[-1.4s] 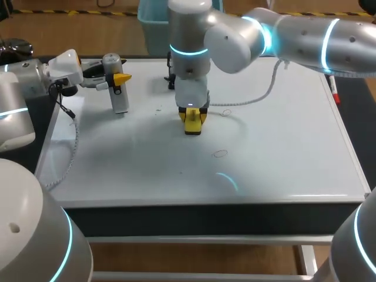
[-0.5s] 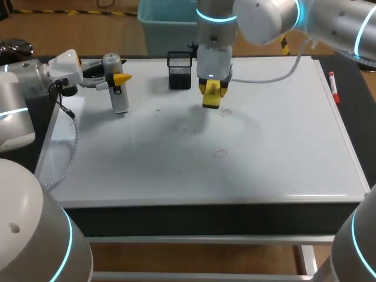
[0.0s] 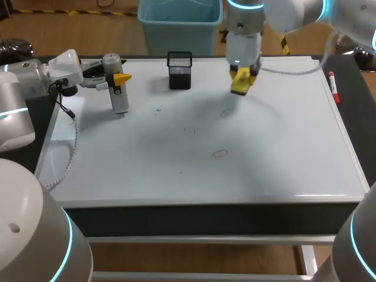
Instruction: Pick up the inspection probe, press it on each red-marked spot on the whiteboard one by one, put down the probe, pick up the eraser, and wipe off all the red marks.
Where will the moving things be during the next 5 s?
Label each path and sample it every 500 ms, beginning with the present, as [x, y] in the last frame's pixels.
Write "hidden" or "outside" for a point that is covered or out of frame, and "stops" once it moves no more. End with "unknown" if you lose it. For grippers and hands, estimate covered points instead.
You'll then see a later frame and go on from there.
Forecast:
silver inspection probe: [116, 83] [116, 83] [116, 83] [116, 83] [116, 83] [132, 79] [164, 71] [191, 71] [205, 75] [213, 77] [222, 79]
yellow whiteboard eraser: [242, 80] [264, 79] [285, 78] [298, 78] stops
robot's left gripper: [123, 67] [123, 67] [123, 67] [123, 67] [123, 67] [138, 66] [176, 53] [205, 56] [220, 63] [229, 64] [233, 65]
robot's right gripper: [244, 80] [273, 74] [293, 75] [300, 79] stops

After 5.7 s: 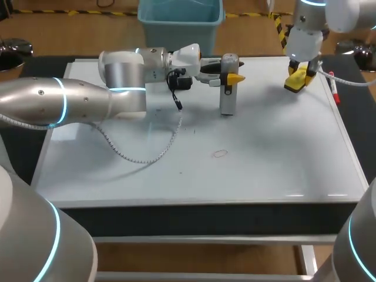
silver inspection probe: [229, 84] [229, 85] [229, 85] [215, 79] [187, 76] [164, 77] [147, 78] [137, 79] stops
yellow whiteboard eraser: [298, 78] [298, 78] [298, 78] [298, 78] [298, 78] [298, 78] [298, 78] [290, 82] [269, 93] [249, 102] [233, 107]
robot's left gripper: [240, 70] [240, 70] [240, 71] [229, 64] [197, 60] [163, 62] [146, 63] stops
robot's right gripper: [301, 79] [301, 79] [301, 79] [301, 79] [301, 79] [301, 79] [301, 79] [300, 79] [272, 91] [249, 103] [233, 108]

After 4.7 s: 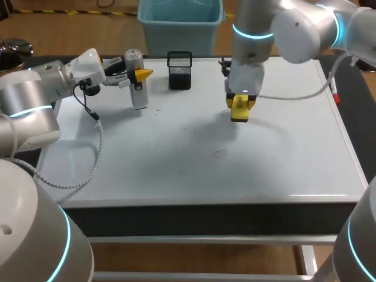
silver inspection probe: [137, 79] [137, 79] [137, 79] [137, 79] [137, 79] [137, 79] [137, 79] [137, 79] [137, 79] [141, 80] [159, 84]
yellow whiteboard eraser: [240, 105] [228, 108] [225, 112] [227, 113] [237, 108] [243, 104] [262, 83] [276, 81] [290, 79] [299, 78] [299, 78]
robot's left gripper: [144, 63] [143, 63] [143, 63] [143, 63] [143, 63] [143, 63] [143, 63] [143, 63] [143, 63] [143, 63] [153, 66]
robot's right gripper: [241, 106] [229, 108] [225, 112] [227, 114] [238, 109] [244, 105] [263, 84] [285, 77] [300, 78] stops

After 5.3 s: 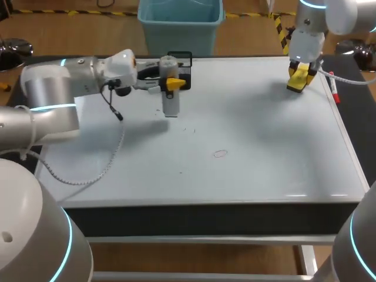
silver inspection probe: [170, 86] [203, 101] [216, 114] [218, 119] [220, 124] [221, 126] [217, 119] [199, 100] [170, 88] [141, 86] [136, 82]
robot's left gripper: [179, 71] [213, 86] [228, 99] [232, 106] [233, 111] [232, 114] [231, 112] [211, 86] [176, 72] [148, 71] [140, 67]

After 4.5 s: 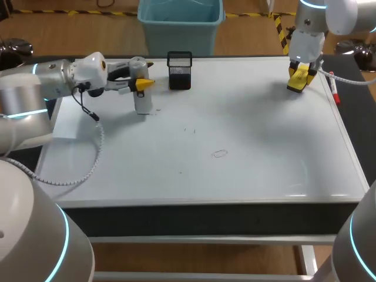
silver inspection probe: [141, 86] [136, 82] [132, 79] stops
yellow whiteboard eraser: [300, 78] [300, 78] [297, 78] [280, 94] [258, 120] [238, 143] [221, 153] [213, 154] [220, 146] [228, 140] [237, 130]
robot's left gripper: [148, 71] [140, 67] stops
robot's right gripper: [301, 79] [301, 79] [301, 79] [280, 94] [258, 122] [239, 145] [220, 154] [212, 154] [220, 147] [231, 140] [237, 131]

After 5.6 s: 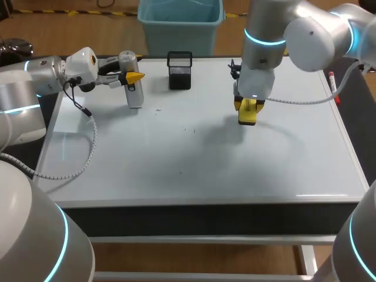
yellow whiteboard eraser: [248, 107] [247, 107] [229, 96] [226, 90] [225, 85] [226, 83] stops
robot's right gripper: [248, 109] [248, 108] [230, 96] [224, 88] [226, 84] [226, 82] [226, 83] [228, 81] [248, 65] [266, 52] [275, 46]

